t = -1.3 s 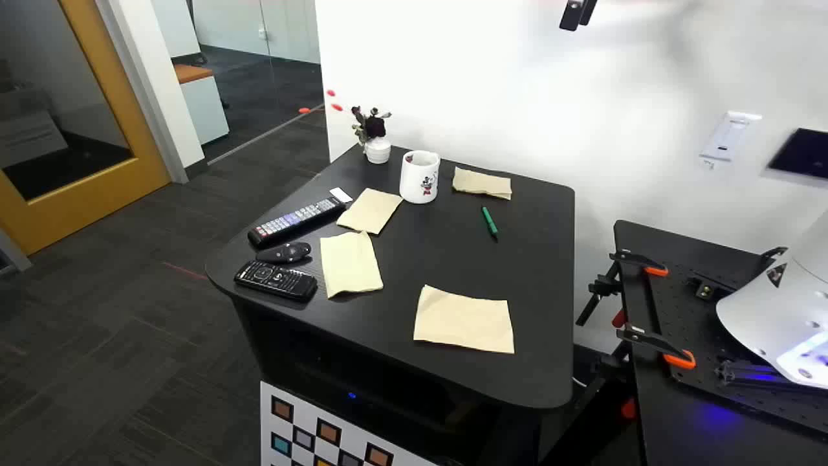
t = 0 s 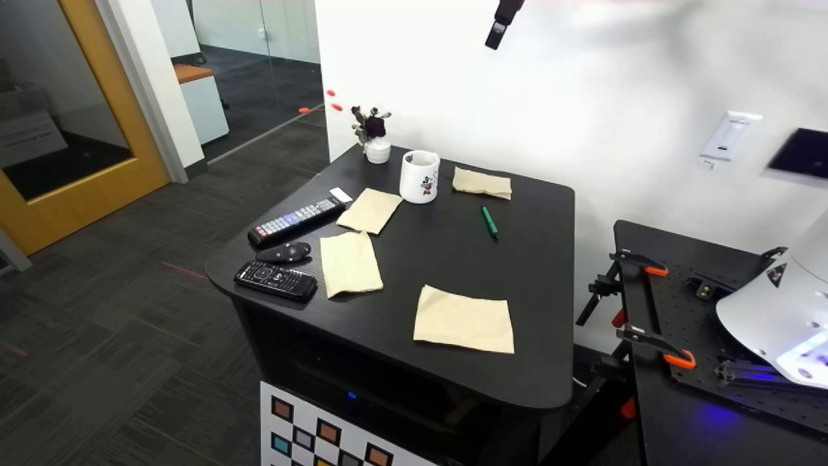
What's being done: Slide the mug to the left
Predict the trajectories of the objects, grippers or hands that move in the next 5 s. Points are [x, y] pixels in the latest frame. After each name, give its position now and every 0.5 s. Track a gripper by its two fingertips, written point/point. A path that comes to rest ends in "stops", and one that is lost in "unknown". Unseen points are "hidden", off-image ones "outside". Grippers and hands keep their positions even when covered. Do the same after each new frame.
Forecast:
gripper: [497, 32]/[490, 46] [461, 56]/[460, 72] [460, 60]/[459, 75] [456, 92]/[454, 107] [440, 121]/[437, 136] [424, 137]/[419, 152] [412, 149]/[406, 163] [413, 156]/[408, 170] [418, 161]/[413, 174] [419, 169]/[414, 180] [418, 177]/[416, 180]

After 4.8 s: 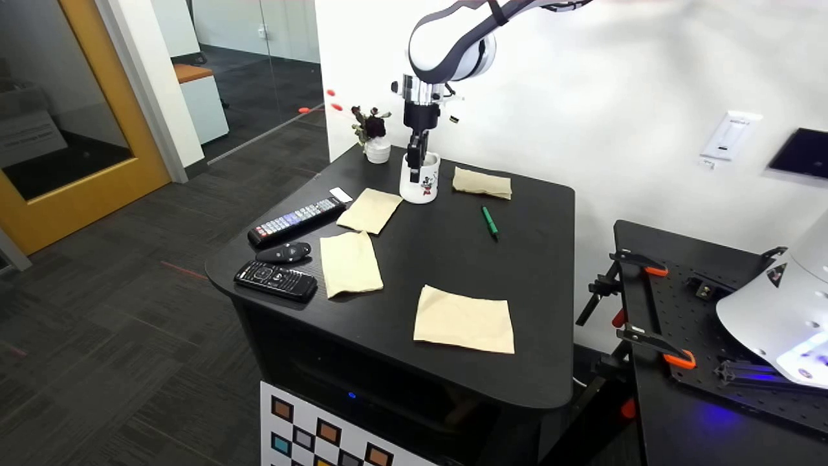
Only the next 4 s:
white Mickey Mouse mug: [419, 177] [416, 184] [413, 190] [412, 202] [413, 223] [416, 233] stops
beige paper napkin: [370, 211] [368, 212] [365, 213] [362, 217] [359, 225] stops
gripper: [418, 174]/[415, 181] [417, 176]/[416, 177] [413, 179]/[413, 181] [410, 199]/[409, 200] [412, 224]/[412, 225] [415, 231]/[415, 234] [419, 220]/[418, 234] [431, 193]/[430, 213] [449, 176]/[451, 196]

